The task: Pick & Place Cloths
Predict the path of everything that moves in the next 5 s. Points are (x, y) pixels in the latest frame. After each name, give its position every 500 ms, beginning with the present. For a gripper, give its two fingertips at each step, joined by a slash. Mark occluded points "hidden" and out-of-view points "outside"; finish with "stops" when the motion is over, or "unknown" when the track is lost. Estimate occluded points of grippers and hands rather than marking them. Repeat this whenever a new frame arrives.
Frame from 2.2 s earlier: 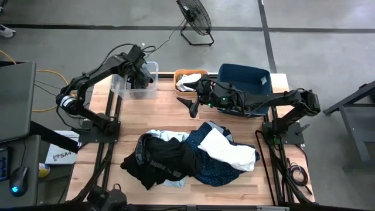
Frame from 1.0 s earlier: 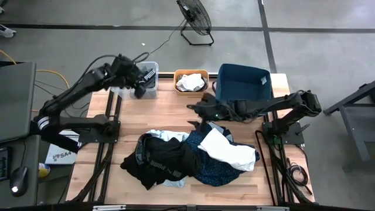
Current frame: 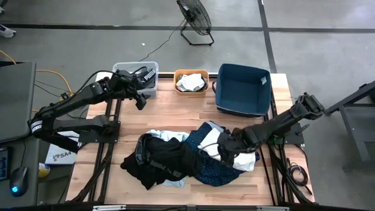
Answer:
white underwear: (227, 151) (227, 150) (227, 150) (216, 144) (199, 121) (182, 109) (176, 105) (176, 103) (179, 105) stops
robot's left gripper: (145, 87)/(151, 95) (145, 87)/(150, 95) (145, 87)/(150, 95) (145, 87)/(150, 95) (147, 86)/(152, 94) (155, 85)/(157, 95) (160, 87)/(160, 98) (169, 93)/(168, 103) (175, 93)/(173, 106) (179, 98)/(175, 113) (182, 98)/(178, 113)
robot's right gripper: (224, 157)/(229, 146) (224, 160)/(230, 150) (225, 152)/(227, 149) (218, 144)/(218, 144) (203, 123)/(203, 123) (186, 109)/(186, 109) (178, 107)/(178, 107) (174, 100)/(174, 100) (174, 100)/(174, 100) (174, 100)/(174, 100) (174, 97)/(174, 97)

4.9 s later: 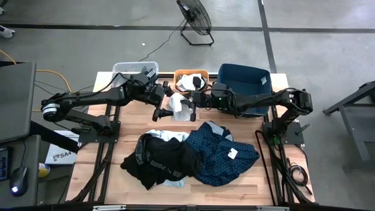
white underwear: (179, 107) (178, 104) (178, 102) (171, 94) (154, 76) (138, 71) (132, 72) (135, 74) stops
robot's left gripper: (182, 98)/(178, 113) (182, 100)/(179, 110) (181, 103)/(180, 104) (176, 94)/(176, 95) (149, 71)/(150, 71) (132, 65)/(132, 65) (129, 67)/(130, 68) (136, 73)/(137, 74) (135, 74)/(140, 78) (131, 73)/(139, 77) (133, 78)/(140, 83)
robot's right gripper: (174, 98)/(174, 98) (175, 94)/(175, 93) (175, 94)/(175, 92) (178, 92)/(182, 82) (179, 93)/(185, 82) (179, 94)/(185, 83) (179, 94)/(185, 83) (179, 95)/(185, 84) stops

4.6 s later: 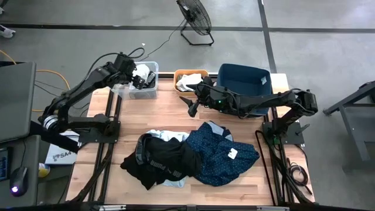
navy dotted boxer shorts: (220, 155) (220, 155) (220, 155) (220, 155) (220, 155) (219, 155) (214, 155) (213, 157) (215, 158) (217, 144) (213, 115)
robot's left gripper: (130, 73)/(138, 77) (137, 82)/(142, 88) (148, 96)/(150, 104) (153, 112)/(151, 122) stops
robot's right gripper: (180, 97)/(186, 86) (181, 98)/(186, 88) (186, 112)/(191, 101) (191, 131)/(193, 120) (208, 154)/(210, 143) (222, 158)/(219, 147) (212, 159)/(209, 149) (210, 157)/(208, 149) (213, 157)/(213, 157) (216, 139)/(216, 139) (220, 112)/(220, 112)

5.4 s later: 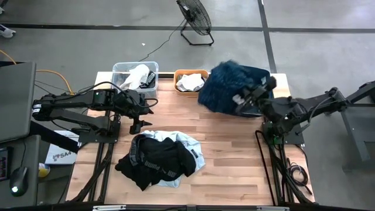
navy dotted boxer shorts: (227, 88) (245, 74) (243, 84) (241, 91) (240, 93) stops
robot's left gripper: (154, 113)/(152, 123) (154, 113)/(152, 123) (154, 113)/(152, 123) (154, 113)/(152, 123) (154, 113)/(152, 123) (154, 113)/(152, 123) (154, 114)/(153, 125) (155, 127)/(153, 136) (158, 140)/(155, 149) (156, 146)/(153, 155) (156, 151)/(152, 160)
robot's right gripper: (238, 83)/(238, 83) (256, 66)/(256, 66) (255, 73)/(255, 73) (242, 87)/(242, 87) (243, 92)/(243, 92) (241, 87)/(247, 83) (243, 83)/(253, 79) (237, 94)/(245, 89) (234, 99)/(242, 93) stops

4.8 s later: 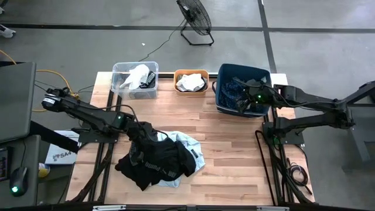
black boxer briefs: (166, 156) (166, 156) (166, 156) (166, 154) (161, 139) (148, 105) (134, 78) (133, 74) (135, 72) (137, 72) (138, 74)
robot's left gripper: (156, 151)/(152, 160) (157, 156)/(153, 164) (158, 159)/(155, 163) (155, 152)/(155, 152) (155, 117)/(155, 118) (144, 82)/(144, 82) (122, 60)/(122, 60) (114, 47)/(114, 47) (120, 37)/(120, 37) (128, 58)/(128, 59) (131, 71)/(131, 71)

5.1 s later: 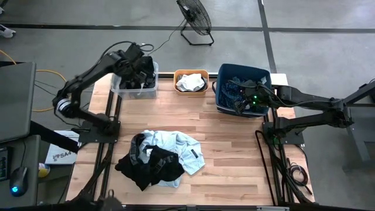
black boxer briefs: (138, 74) (139, 76) (139, 77) (139, 77) (139, 77) (139, 77) (139, 77) (139, 79) (138, 81) stops
robot's left gripper: (131, 71)/(131, 71) (136, 78)/(136, 78) (138, 82)/(138, 82) (134, 78)/(137, 80) (135, 63)/(141, 66) (144, 60)/(150, 63) (145, 63)/(149, 65) (142, 71)/(143, 71) (137, 82)/(137, 82) (137, 76)/(139, 77) (136, 76)/(141, 80)

